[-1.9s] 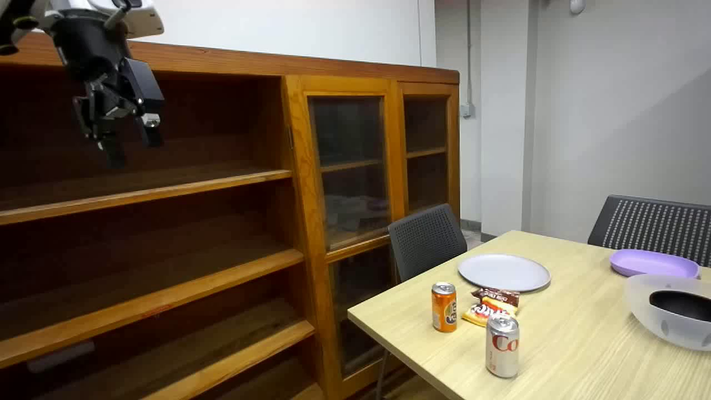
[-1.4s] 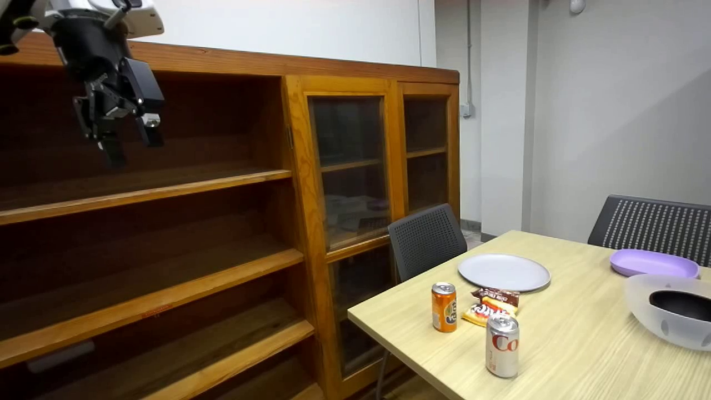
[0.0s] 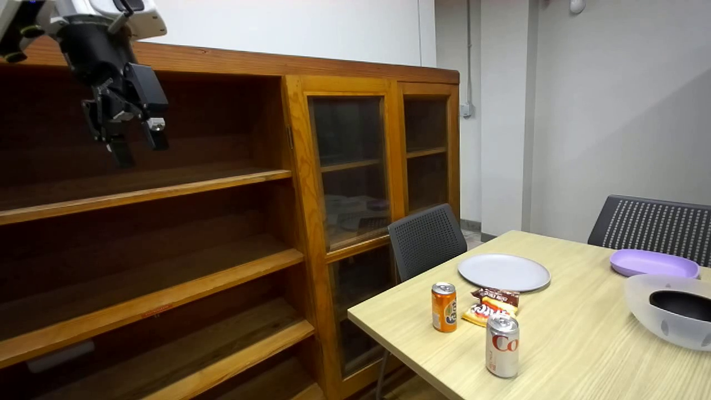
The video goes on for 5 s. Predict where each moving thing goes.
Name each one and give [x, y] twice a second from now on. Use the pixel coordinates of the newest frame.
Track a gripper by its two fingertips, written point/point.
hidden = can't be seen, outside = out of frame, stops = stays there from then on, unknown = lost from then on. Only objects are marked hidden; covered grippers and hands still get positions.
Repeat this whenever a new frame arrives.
gripper: [161, 151]/[128, 167] [185, 163]/[159, 176] [202, 177]/[182, 188] [230, 190]/[213, 197] [274, 205]/[259, 209] [300, 218]/[287, 222] [318, 236]/[306, 240] [333, 251]/[322, 251] stops

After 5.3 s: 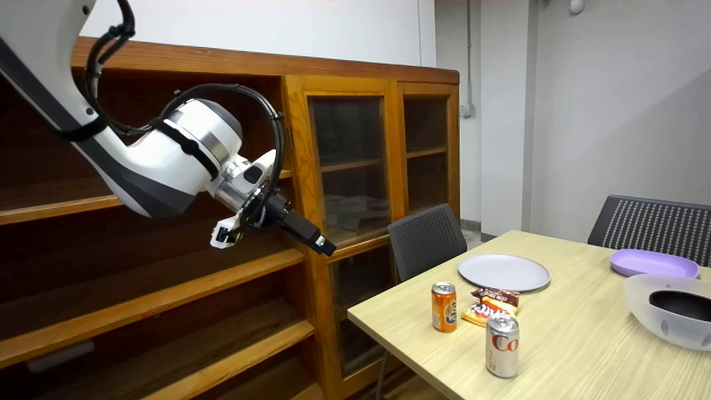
gripper: [333, 251]/[323, 251] [333, 251]/[323, 251] [333, 251]/[323, 251] [333, 251]/[323, 251] [333, 252]/[323, 251] [348, 249]/[337, 249] [379, 256]/[365, 253] [393, 269]/[379, 263] [397, 286]/[383, 278] [405, 299]/[393, 290] [423, 307]/[410, 297]

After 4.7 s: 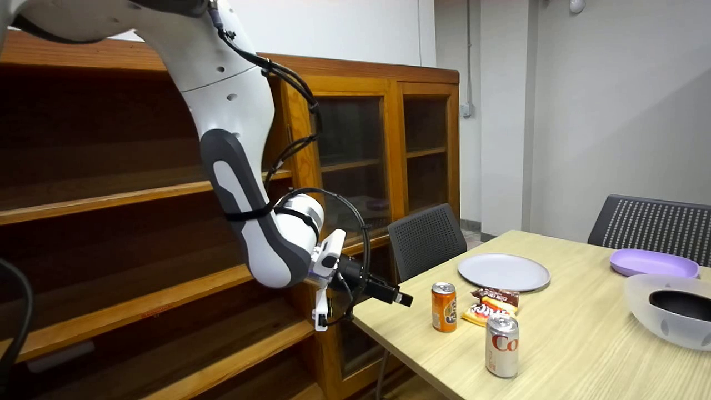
orange soda can: [444, 308] [444, 308] [444, 308] [444, 308] [444, 308] [444, 307] [442, 304] [435, 302] [408, 290] [374, 279] [341, 273]
gripper: [410, 301]/[398, 291] [429, 310]/[416, 299] [439, 309]/[425, 298] [444, 304]/[429, 294] [453, 307]/[437, 295] [457, 306]/[441, 294] [458, 303]/[448, 295] [450, 301]/[440, 293] [422, 287]/[412, 282] [387, 274]/[377, 271] [353, 268]/[343, 266]

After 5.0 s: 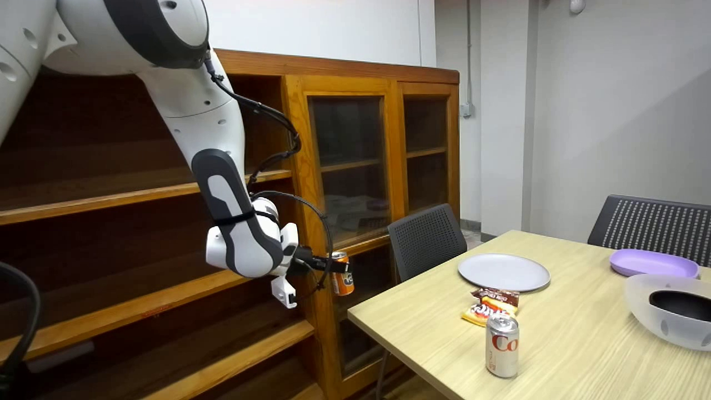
orange soda can: [341, 273] [309, 268] [283, 264] [255, 260] [228, 254] [214, 250] [205, 248] [204, 252] [203, 257] [203, 260] [205, 263]
gripper: [353, 268]/[343, 266] [321, 262]/[311, 261] [295, 256]/[284, 257] [267, 251]/[256, 253] [240, 247]/[227, 249] [224, 241]/[210, 244] [215, 239]/[201, 241] [212, 244]/[198, 246] [214, 249]/[200, 251] stops

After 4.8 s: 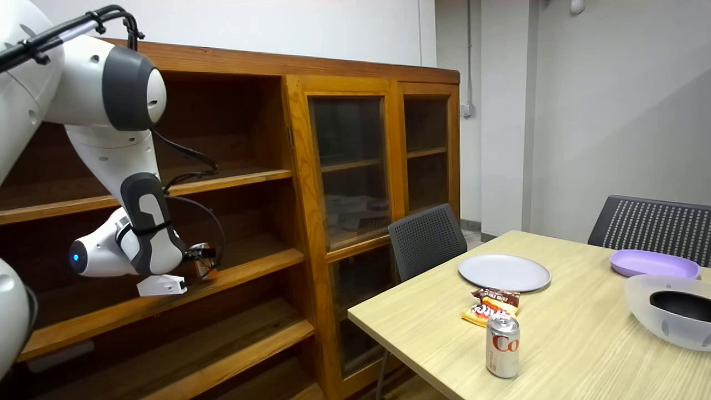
gripper: [215, 254]/[201, 256] [218, 250]/[196, 254] [221, 249]/[199, 253] [223, 243]/[201, 247] [223, 240]/[201, 243] [228, 236]/[206, 239] [236, 235]/[215, 236] [248, 236]/[229, 237] [273, 236]/[256, 236] [313, 235]/[297, 234] [352, 238]/[337, 235]

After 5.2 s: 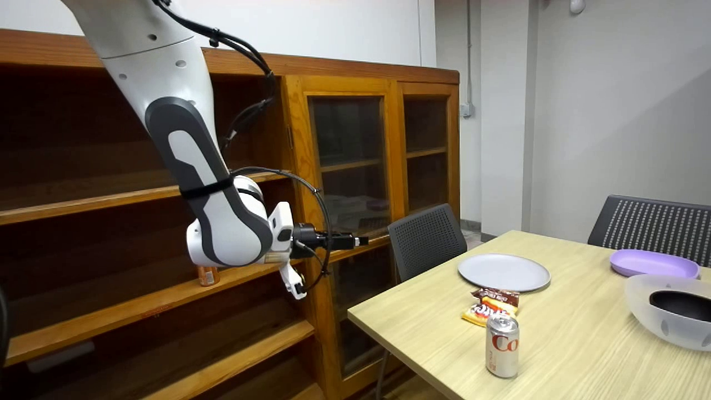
gripper: [367, 240]/[352, 236] [399, 246]/[383, 241] [426, 265]/[409, 256] [452, 282]/[434, 271] [471, 301]/[452, 288] [485, 312]/[466, 298] [491, 322]/[473, 306] [501, 333]/[482, 316] [505, 341]/[487, 322] [516, 345]/[497, 326] [525, 347]/[507, 327]

